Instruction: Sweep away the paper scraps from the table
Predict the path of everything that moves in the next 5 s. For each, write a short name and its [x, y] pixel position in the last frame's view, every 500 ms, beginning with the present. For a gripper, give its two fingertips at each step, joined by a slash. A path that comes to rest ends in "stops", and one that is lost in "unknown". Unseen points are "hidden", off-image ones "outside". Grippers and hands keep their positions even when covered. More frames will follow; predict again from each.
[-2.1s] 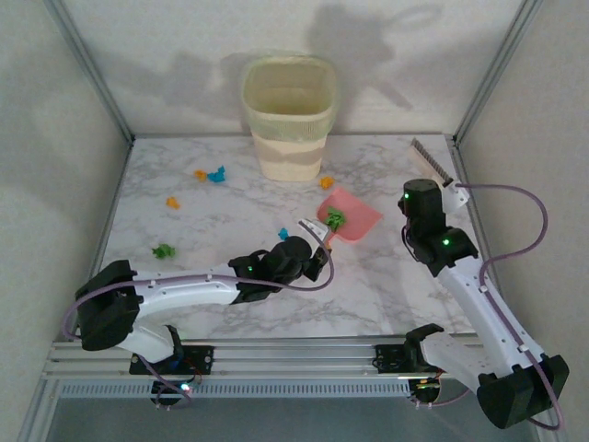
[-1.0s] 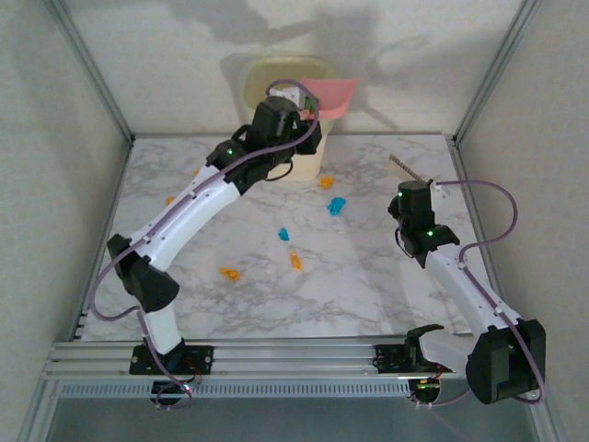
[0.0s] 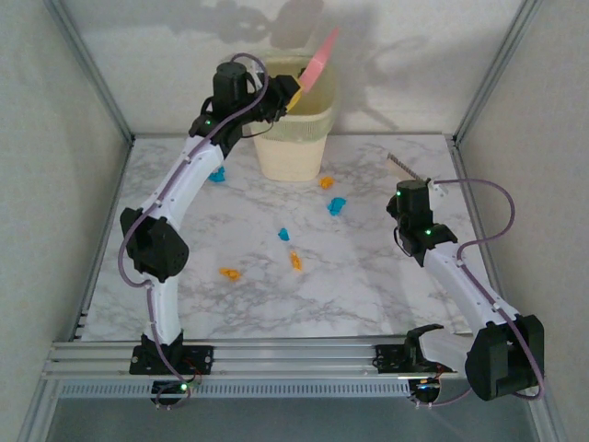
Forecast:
pink dustpan: [315, 68] [312, 76] [302, 65] [297, 61] [303, 58] [302, 147] [307, 194] [313, 224] [318, 247] [317, 242] [315, 238]
beige hand brush: [405, 174] [405, 174] [401, 176] [399, 176] [401, 176] [413, 174] [402, 179] [385, 186] [371, 192] [364, 195] [358, 198]
robot's left gripper: [299, 93]/[302, 86] [299, 103]/[300, 96] [293, 98]/[291, 91] [290, 95]/[287, 88] [291, 95]/[290, 88] [289, 182]/[293, 180] [267, 246]/[273, 246] [286, 262]/[294, 264] [295, 254]/[303, 256] [297, 252]/[304, 254] [294, 249]/[302, 251]
robot's right gripper: [402, 197]/[407, 203] [401, 198]/[407, 203] [399, 199]/[404, 204] [396, 199]/[402, 205] [397, 199]/[403, 204] [409, 200]/[414, 205] [397, 187]/[403, 192] [384, 195]/[392, 197] [376, 203]/[384, 205] [368, 204]/[376, 205] [365, 211]/[373, 211]

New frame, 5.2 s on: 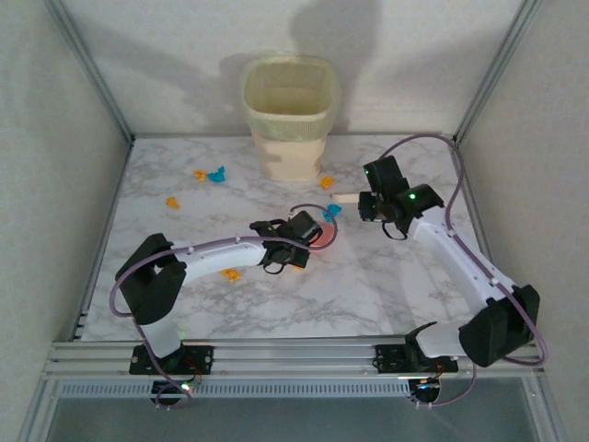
pink dustpan: [315, 236] [314, 235] [312, 233] [310, 228] [309, 227] [309, 226] stops
beige hand brush: [355, 199] [361, 201] [362, 203] [342, 207] [369, 180] [358, 179] [347, 177] [346, 185] [345, 194] [341, 198] [336, 205]
large blue paper scrap: [332, 212] [333, 211] [331, 213] [321, 222] stops
round orange paper scrap: [326, 182] [326, 182] [326, 182] [326, 182] [326, 182] [325, 183] [325, 183] [320, 192] [316, 200] [313, 204] hidden
robot's right gripper: [368, 207]/[376, 207] [373, 200]/[381, 201] [368, 209]/[376, 209] [355, 213]/[364, 212] [377, 194]/[385, 195] [360, 182]/[368, 183] [350, 184]/[357, 185] [347, 200]/[355, 201] [356, 203]/[363, 204] [351, 206]/[359, 206] [342, 217]/[350, 216]

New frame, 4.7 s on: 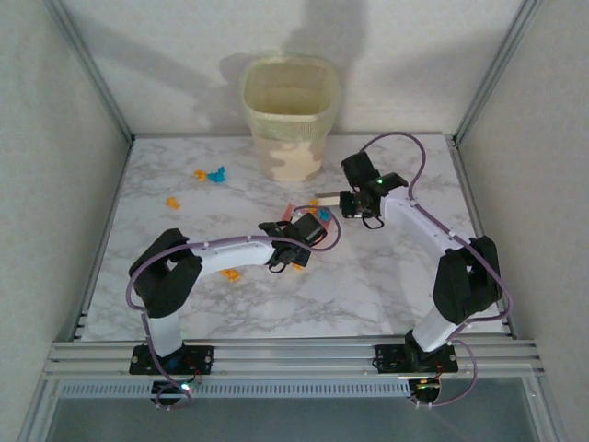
pink dustpan: [307, 223] [308, 222] [310, 220] [310, 218] [310, 217] [312, 213] [319, 198] [326, 183] [326, 155] [310, 107] [304, 76]
beige hand brush: [339, 199] [334, 209] [354, 199] [364, 193] [366, 192] [371, 190] [387, 187] [404, 183] [410, 184] [403, 187] [400, 188]
large blue paper scrap: [323, 215] [322, 221] [324, 217] [325, 215] [324, 215] [326, 212] [334, 198] [343, 183] [343, 155] [310, 110] [289, 82]
round orange paper scrap: [312, 204] hidden hidden hidden hidden hidden hidden hidden [337, 168] [308, 120] [286, 96]
robot's left gripper: [291, 246]/[298, 248] [292, 244]/[299, 246] [295, 241]/[302, 244] [298, 242]/[305, 244] [299, 240]/[306, 243] [297, 239]/[305, 242] [302, 232]/[310, 235] [309, 224]/[317, 227] [313, 195]/[322, 197] [291, 138]/[301, 137] [294, 109]/[300, 104]
robot's right gripper: [349, 209]/[357, 209] [345, 217]/[352, 216] [363, 209]/[372, 209] [368, 216]/[376, 217] [362, 216]/[370, 216] [388, 205]/[396, 206] [418, 204]/[426, 208] [421, 204]/[429, 208] [410, 206]/[418, 210] [406, 208]/[413, 211] [403, 208]/[411, 211]

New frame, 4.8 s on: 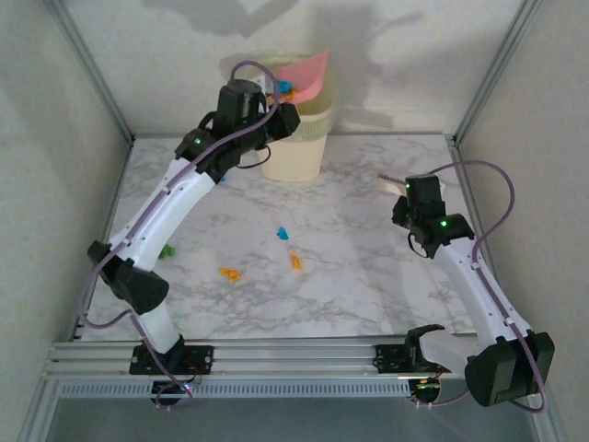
pink dustpan: [300, 82] [309, 70] [302, 71] [300, 55] [297, 50] [301, 143] [246, 180] [192, 188] [182, 192] [207, 204] [212, 206]
beige hand brush: [400, 188] [399, 189] [396, 190] [396, 188] [401, 180] [418, 170] [389, 159] [310, 201] [283, 243] [288, 238] [298, 241]
large blue paper scrap: [283, 87] [295, 77] hidden hidden hidden hidden hidden hidden hidden hidden hidden
robot's left gripper: [288, 117]/[296, 114] [297, 100]/[300, 93] [296, 100]/[297, 93] [297, 91]/[296, 84] [291, 96]/[290, 90] [286, 182]/[291, 180] [233, 221]/[239, 220] [187, 228]/[194, 224] [186, 233]/[193, 229] [207, 243]/[215, 240] [213, 244]/[220, 241]
robot's right gripper: [404, 208]/[412, 211] [403, 208]/[411, 211] [401, 209]/[409, 212] [401, 208]/[408, 211] [405, 203]/[412, 206] [418, 204]/[426, 208] [400, 198]/[406, 201] [336, 231]/[342, 230] [308, 259]/[315, 255] [310, 253]/[316, 249] [348, 246]/[356, 244]

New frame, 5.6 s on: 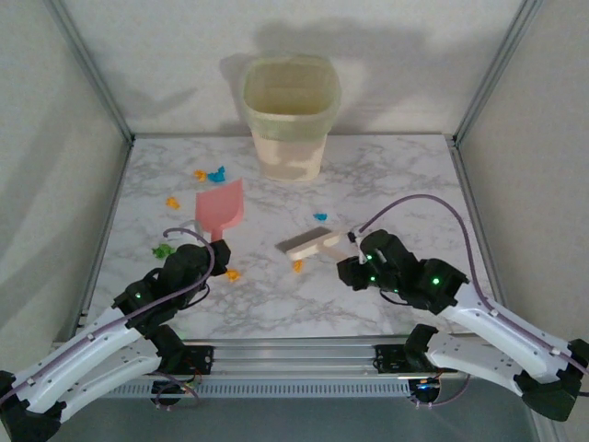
pink dustpan: [219, 208] [216, 204] [213, 201] [232, 207] [270, 238] [304, 262] [315, 262] [312, 256] [310, 252] [306, 249] [302, 246]
beige hand brush: [310, 245] [306, 256] [301, 268] [343, 231] [372, 219] [384, 222] [376, 228] [364, 230] [354, 231] [358, 215] [366, 197]
long orange paper scrap: [297, 263] [305, 257] [313, 250] [336, 234] [340, 231] [340, 231] [340, 231] [334, 239] [325, 252] [319, 256] [316, 254]
robot's left gripper: [216, 244]/[223, 242] [211, 239]/[218, 236] [211, 239]/[218, 236] [223, 241]/[230, 239] [256, 261]/[263, 260] [281, 286]/[288, 288] [290, 281]/[297, 284] [295, 275]/[302, 278] [294, 272]/[301, 275] [290, 269]/[297, 272] [283, 268]/[290, 271]
robot's right gripper: [341, 265]/[348, 263] [320, 288]/[326, 285] [330, 281]/[336, 279] [365, 255]/[372, 255] [382, 240]/[390, 242] [391, 241]/[399, 244] [382, 247]/[390, 248] [367, 249]/[375, 249] [359, 259]/[367, 258] [379, 242]/[387, 242] [357, 208]/[365, 209]

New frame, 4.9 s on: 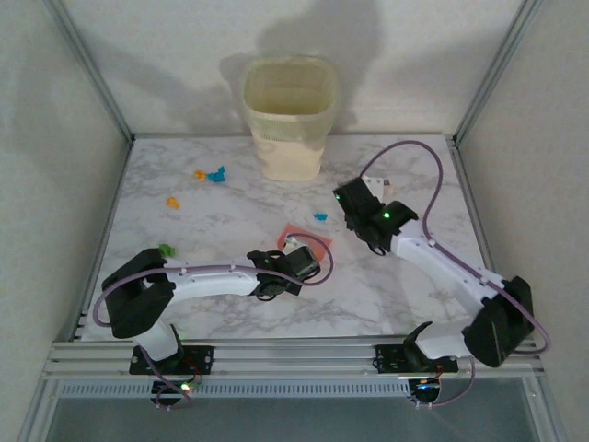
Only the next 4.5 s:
pink dustpan: [303, 247] [300, 243] [296, 239] [296, 239] [296, 238] [292, 219] [288, 197] [284, 174] [302, 130] [320, 88]
beige hand brush: [370, 194] [351, 210] [332, 226] [339, 227] [346, 228] [353, 225] [360, 221] [367, 217] stops
small blue paper scrap: [320, 216] [313, 219] [306, 222] [306, 230] [306, 239] [296, 225] [285, 205] [274, 185] [288, 140] [305, 96]
long orange paper scrap: [317, 255] [314, 251] [311, 247] [311, 246] [311, 246] [305, 229] [298, 208] [291, 187] [300, 144] [309, 104]
robot's left gripper: [285, 269]/[293, 272] [280, 265]/[287, 267] [282, 263]/[290, 266] [281, 262]/[288, 264] [281, 262]/[288, 264] [276, 260]/[284, 262] [270, 247]/[278, 249] [265, 219]/[274, 220] [291, 169]/[301, 168] [308, 120]/[314, 115]
robot's right gripper: [362, 211]/[371, 211] [349, 219]/[357, 219] [341, 240]/[349, 239] [346, 255]/[354, 254] [355, 250]/[363, 249] [382, 242]/[390, 242] [384, 242]/[392, 243] [369, 244]/[377, 245] [364, 244]/[372, 245] [365, 244]/[373, 245]

